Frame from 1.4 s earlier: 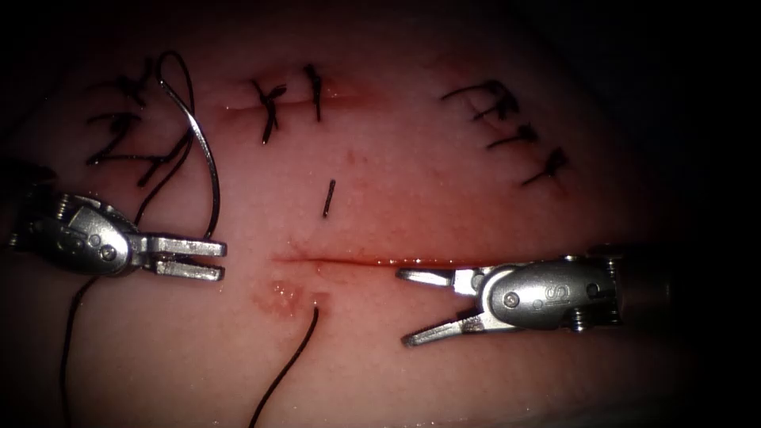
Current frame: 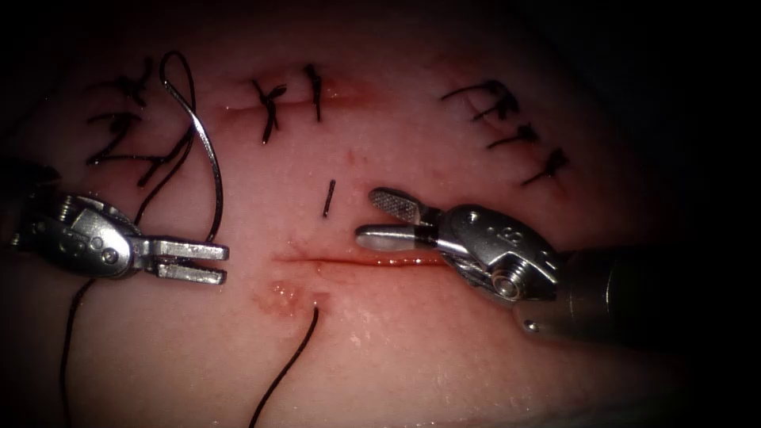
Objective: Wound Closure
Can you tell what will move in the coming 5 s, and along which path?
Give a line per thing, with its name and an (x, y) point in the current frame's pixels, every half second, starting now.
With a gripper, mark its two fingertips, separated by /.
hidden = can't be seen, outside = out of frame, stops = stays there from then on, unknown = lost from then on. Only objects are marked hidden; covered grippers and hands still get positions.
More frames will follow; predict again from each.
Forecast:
right gripper: (370, 194)/(356, 235) (353, 176)/(331, 220) (338, 172)/(313, 212) (332, 177)/(306, 214) (320, 179)/(298, 208) (307, 185)/(304, 192) (309, 167)/(306, 175) (310, 155)/(307, 162) (313, 141)/(310, 148) (316, 128)/(313, 135) (331, 120)/(324, 136)

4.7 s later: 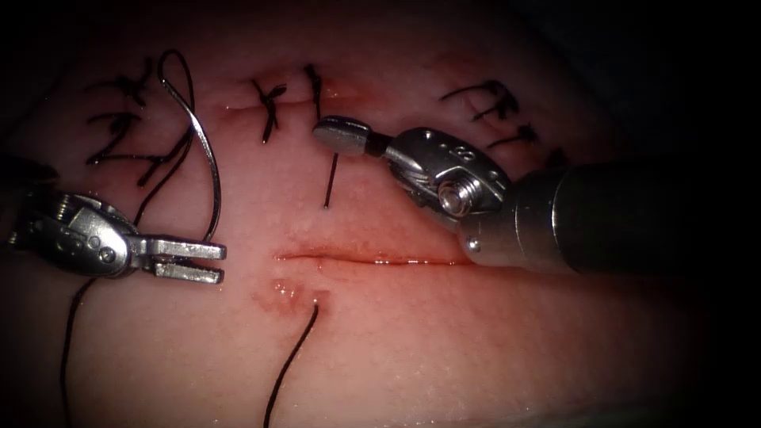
curved suture needle: (208, 151) (208, 151) (207, 150) (207, 150) (208, 148) (209, 146) (205, 132) (193, 114) (188, 121) (191, 132) (193, 136)
left gripper: (225, 252)/(222, 277) (224, 251)/(222, 276) (223, 250)/(221, 275) (222, 248)/(220, 273) (223, 246)/(221, 270) (225, 242)/(222, 267) (222, 220)/(220, 245) (215, 187)/(213, 211) (213, 183)/(212, 207) (212, 187)/(212, 223) (205, 181)/(204, 252)
right gripper: (317, 122)/(314, 130) (340, 118)/(330, 140) (363, 113)/(346, 150) (386, 108)/(363, 160) (383, 162)/(368, 227) (381, 198)/(370, 272) (374, 212)/(366, 272) (366, 225)/(362, 260) stops

